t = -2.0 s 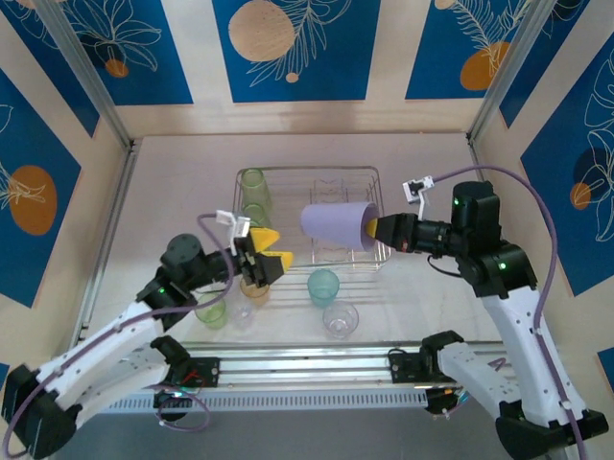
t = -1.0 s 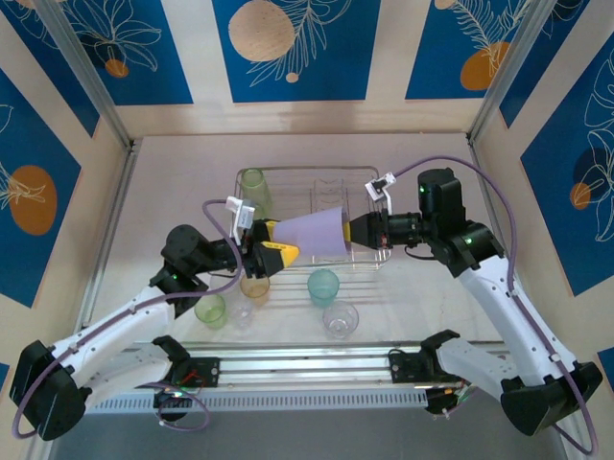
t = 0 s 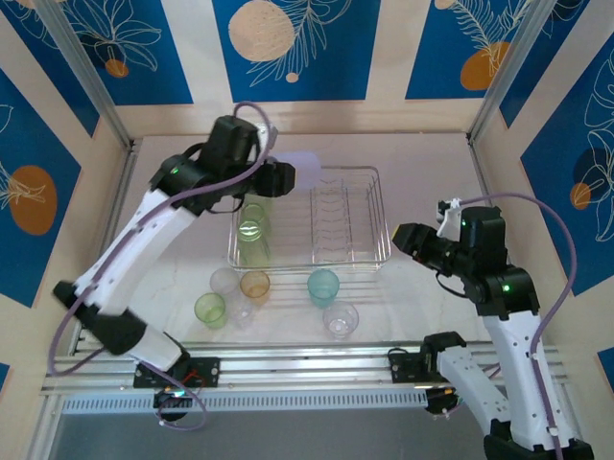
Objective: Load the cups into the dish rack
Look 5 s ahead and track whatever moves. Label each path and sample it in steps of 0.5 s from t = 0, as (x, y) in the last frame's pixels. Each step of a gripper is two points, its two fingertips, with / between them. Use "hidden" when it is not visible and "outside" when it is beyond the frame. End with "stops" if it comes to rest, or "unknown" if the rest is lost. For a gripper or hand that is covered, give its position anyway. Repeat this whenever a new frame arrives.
purple plastic cup: (295, 172) (293, 182) (292, 189) (292, 194) stops
teal plastic cup: (323, 287) (323, 287) (323, 287) (323, 287) (323, 287) (323, 287) (323, 287) (322, 287) (315, 281) (322, 256) (332, 235)
robot's left gripper: (266, 173)/(289, 176) (276, 176)/(296, 186) (281, 186)/(299, 196) (279, 186)/(297, 195) (273, 179)/(303, 194) (270, 169)/(301, 183) (241, 188)/(278, 197) (211, 232)/(244, 233) (209, 233)/(241, 232) (244, 224)/(267, 240) (301, 230)/(297, 253)
robot's right gripper: (394, 232)/(405, 239) (393, 259)/(403, 266) (392, 261)/(401, 268) (390, 262)/(400, 269) (386, 263)/(397, 272) (362, 280)/(377, 285) (335, 281)/(353, 280) (331, 279)/(344, 278) (329, 277)/(330, 277) (350, 245)/(350, 245) (354, 235)/(354, 235)

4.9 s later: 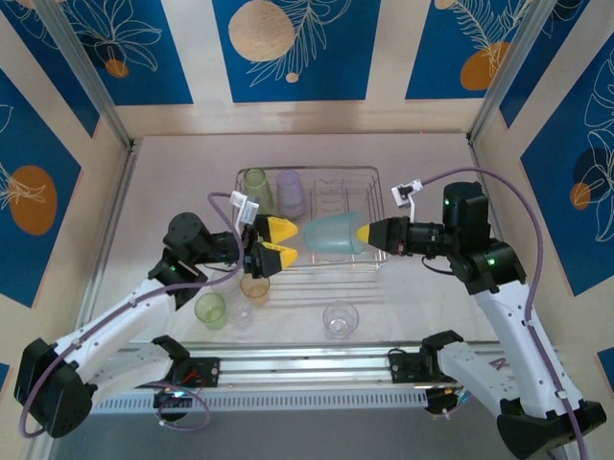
teal plastic cup: (335, 234) (319, 240) (318, 237) (315, 231) (295, 222) (290, 219) (293, 222) (290, 224) stops
clear glass tumbler: (341, 319) (341, 319) (341, 319) (341, 319) (341, 319) (341, 319) (341, 319) (341, 319) (341, 319) (341, 319) (343, 305)
robot's left gripper: (297, 230)/(297, 253) (308, 234)/(303, 255) (311, 235)/(309, 248) (307, 224)/(314, 231) (274, 222)/(294, 227) (282, 214)/(301, 223) (285, 215)/(303, 225) (278, 212)/(306, 229) (274, 200)/(305, 218) (252, 227)/(285, 238) (258, 239)/(285, 251)
robot's right gripper: (358, 233)/(358, 233) (341, 237)/(342, 237) (337, 236)/(337, 236) (348, 230)/(359, 235) (378, 250)/(389, 259) (381, 256)/(393, 264) (382, 256)/(394, 264) (373, 262)/(387, 269) (351, 294)/(371, 295) (343, 318)/(364, 314) (348, 313)/(354, 311)

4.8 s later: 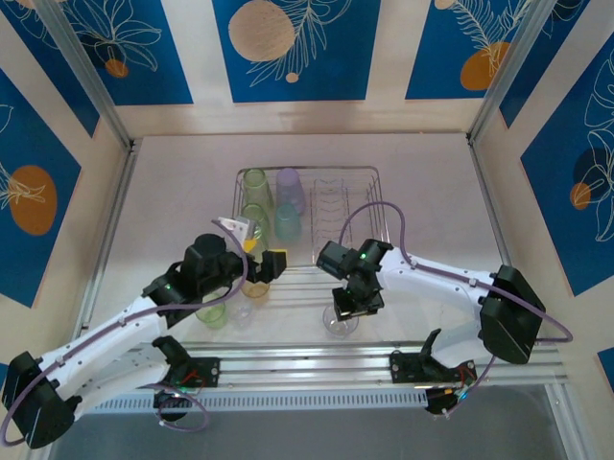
clear glass tumbler: (341, 319) (346, 285) (351, 250) (336, 252) (329, 250) (325, 247) hidden hidden (289, 240) (288, 246) (288, 246)
robot's left gripper: (258, 241)/(286, 252) (267, 240)/(290, 255) (297, 239)/(301, 267) (316, 243)/(317, 270) (317, 243)/(318, 270) (315, 243)/(317, 261) (297, 222)/(315, 229) (284, 219)/(306, 228) (278, 234)/(299, 246) (279, 243)/(298, 255) (276, 237)/(305, 257)
robot's right gripper: (346, 316)/(360, 313) (348, 309)/(349, 309) (373, 253)/(373, 253) (357, 251)/(357, 251) (344, 254)/(344, 254) (342, 251)/(342, 252) (371, 237)/(384, 243) (392, 248)/(407, 255) (394, 248)/(411, 256) (393, 249)/(409, 257) (390, 252)/(409, 262)

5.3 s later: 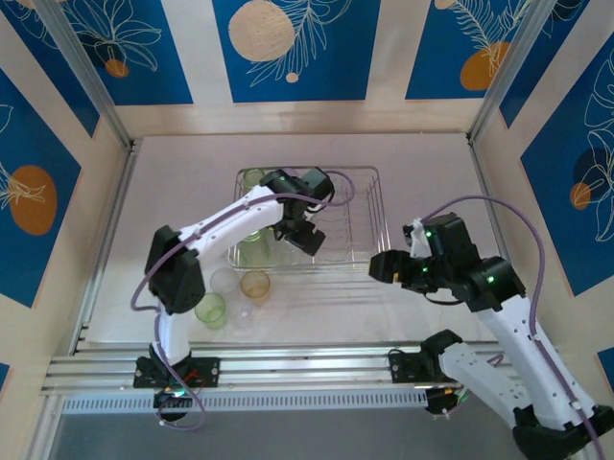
robot's left gripper: (279, 228)/(309, 248) (214, 224)/(254, 234) (153, 254)/(190, 245) (151, 261)/(188, 251) (152, 263)/(189, 252) (154, 264)/(190, 253) (177, 265)/(213, 260) (236, 283)/(257, 290) (252, 290)/(273, 298) (260, 286)/(279, 294) (268, 288)/(273, 290)
robot's right gripper: (370, 268)/(391, 274) (308, 283)/(334, 279) (261, 279)/(280, 274) (261, 282)/(275, 278) (263, 284)/(275, 280) (264, 286)/(275, 282) (268, 280)/(284, 274) (332, 258)/(350, 257) (373, 254)/(391, 256) (367, 259)/(387, 261) (359, 266)/(378, 267)

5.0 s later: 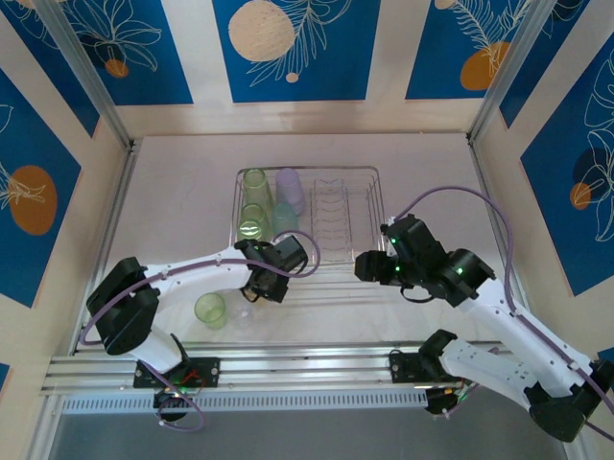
amber glass tumbler: (255, 287) (257, 276) (276, 245) (284, 236) (289, 238) stops
robot's left gripper: (267, 288)/(273, 290) (277, 279)/(278, 279) (272, 245)/(273, 245) (279, 224)/(279, 223) (283, 236)/(283, 236) stops
robot's right gripper: (359, 266)/(379, 267) (348, 263)/(370, 262) (326, 247)/(345, 231) (304, 264)/(311, 227) (310, 256)/(315, 213) (304, 262)/(304, 223) (300, 253)/(301, 218) (299, 249)/(298, 226) (295, 252)/(294, 223) stops

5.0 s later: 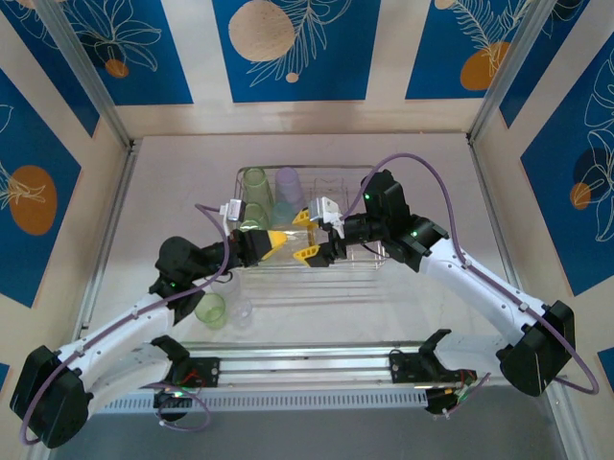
amber glass tumbler: (289, 240) (290, 241) (291, 243) (297, 239) (323, 212) (347, 189) (359, 185) (361, 188) stops
robot's left gripper: (285, 235)/(285, 235) (286, 236)/(286, 236) (286, 236)/(286, 236) (287, 236)/(282, 232) (238, 233)/(262, 230) (208, 249)/(242, 249) (204, 250)/(238, 251) (203, 253)/(238, 253) stops
robot's right gripper: (294, 254)/(293, 228) (295, 257)/(294, 228) (300, 256)/(299, 230) (304, 257)/(303, 235) (328, 198)/(340, 191) (343, 186)/(361, 186) (351, 185)/(371, 183) (352, 189)/(370, 185) (352, 192)/(370, 186) (350, 190)/(367, 183) (346, 190)/(369, 179)

